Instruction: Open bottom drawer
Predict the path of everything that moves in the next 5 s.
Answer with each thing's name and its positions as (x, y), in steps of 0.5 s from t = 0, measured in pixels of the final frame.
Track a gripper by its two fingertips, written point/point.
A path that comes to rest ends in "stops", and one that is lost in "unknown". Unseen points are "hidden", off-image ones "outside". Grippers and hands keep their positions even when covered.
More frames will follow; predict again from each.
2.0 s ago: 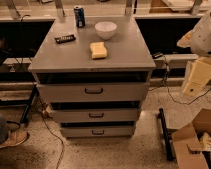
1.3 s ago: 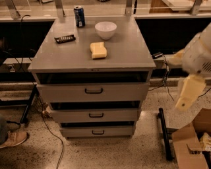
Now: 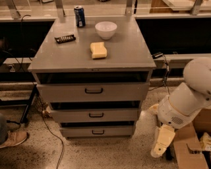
robot gripper with yellow fingers: (148, 111)/(155, 155) (138, 120)/(146, 162) (127, 130)/(135, 165) (120, 135)/(127, 167) (121, 135)/(127, 166) (121, 133)/(126, 164) (117, 133)/(122, 160) (118, 132)/(123, 160) (120, 131)/(125, 158) (120, 130)/(125, 157) (117, 129)/(124, 155)

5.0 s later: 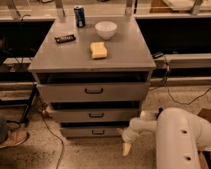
robot gripper with yellow fingers: (117, 129)/(124, 155) (115, 128)/(123, 153) (115, 127)/(123, 153) (113, 126)/(121, 151) (115, 124)/(121, 149) (117, 123)/(121, 146) (119, 124)/(121, 143) (119, 125)/(120, 138) (120, 126)/(120, 137) (120, 128)/(120, 137) (120, 128)/(120, 138)

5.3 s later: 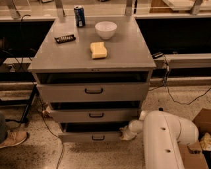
grey drawer with black handle: (97, 133) (97, 133) (97, 133) (97, 134) (97, 134) (97, 134) (97, 134) (97, 136) (97, 137) (97, 137) (97, 139)
robot gripper with yellow fingers: (120, 129)/(120, 138) (120, 129)/(120, 138) (120, 129)/(120, 138) (120, 129)/(123, 146) (120, 127)/(124, 150) (120, 127)/(125, 152) (121, 130)/(123, 150) (122, 133)/(123, 145) (123, 134)/(122, 144) (123, 136)/(122, 146) (124, 139)/(123, 150)

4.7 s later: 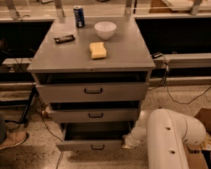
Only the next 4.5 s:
grey drawer with black handle: (97, 138) (97, 140) (97, 141) (97, 142) (97, 142) (97, 142) (97, 142) (97, 144) (97, 146) (97, 147)
robot gripper with yellow fingers: (123, 137)/(123, 147) (124, 141)/(124, 151) (124, 143)/(124, 155) (124, 143)/(125, 158) (125, 143)/(126, 162) (124, 140)/(127, 166) (124, 143)/(126, 166) (125, 149)/(125, 162) (126, 150)/(127, 163) (128, 148)/(130, 168)

